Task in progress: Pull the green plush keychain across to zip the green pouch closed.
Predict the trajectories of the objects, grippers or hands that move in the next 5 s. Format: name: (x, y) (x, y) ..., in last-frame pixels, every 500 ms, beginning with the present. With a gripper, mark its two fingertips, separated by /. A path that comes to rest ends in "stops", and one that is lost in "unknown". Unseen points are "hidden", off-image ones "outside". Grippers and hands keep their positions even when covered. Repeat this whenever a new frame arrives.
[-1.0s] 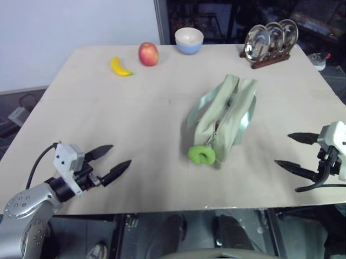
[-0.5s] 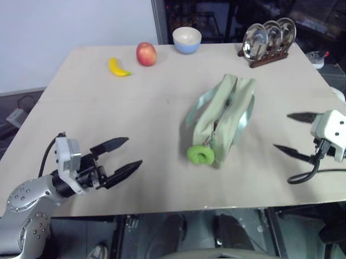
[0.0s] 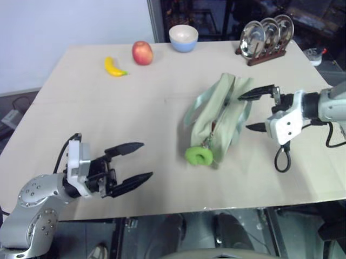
green zippered pouch: (220, 118) (211, 114) (196, 109) (190, 108) (191, 108) (191, 108) (190, 108) (182, 110) (187, 109) (185, 108) (184, 107)
green plush keychain: (199, 155) (185, 142) (159, 121) (148, 114) (148, 113) (143, 107) (145, 74) (165, 92) (167, 93) (163, 91) (161, 88)
left gripper: (144, 144)/(153, 173) (135, 140)/(150, 164) (126, 129)/(144, 143) (119, 121)/(140, 127) (139, 122)/(154, 122) (142, 112)/(145, 112) (138, 67)/(140, 74) (146, 86)/(154, 100) (142, 115)/(151, 125) (155, 119)/(157, 119) (154, 117)/(156, 118)
right gripper: (237, 99)/(245, 126) (226, 101)/(230, 110) (209, 96)/(209, 100) (194, 100)/(192, 103) (193, 100)/(191, 104) (193, 101)/(191, 104) (191, 101)/(189, 105) (185, 103)/(183, 106) (188, 104)/(184, 108) (200, 92)/(194, 103) (184, 89)/(179, 99)

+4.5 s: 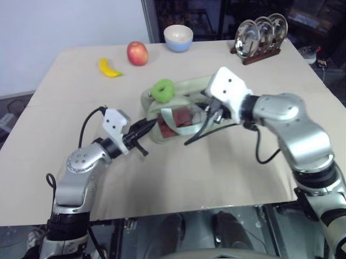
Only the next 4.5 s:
green zippered pouch: (185, 108) (184, 107) (183, 106) (183, 107) (175, 101) (163, 101) (158, 104) (166, 104) stops
green plush keychain: (163, 91) (161, 88) (160, 86) (163, 74) (206, 49) (216, 85) (214, 104) (212, 107) stops
left gripper: (155, 119)/(157, 119) (154, 117)/(156, 118) (152, 116)/(154, 117) (151, 116)/(153, 118) (140, 114)/(142, 115) (126, 112)/(128, 113) (121, 111)/(123, 113) (130, 112)/(133, 113) (124, 142)/(135, 149) (119, 157)/(133, 168)
right gripper: (200, 92)/(194, 103) (184, 89)/(179, 99) (168, 86)/(164, 94) (168, 70)/(165, 75) (214, 44)/(212, 49) (236, 89)/(233, 97) (240, 114)/(237, 125) (241, 96)/(229, 105) (242, 101)/(229, 122) (255, 103)/(247, 127)

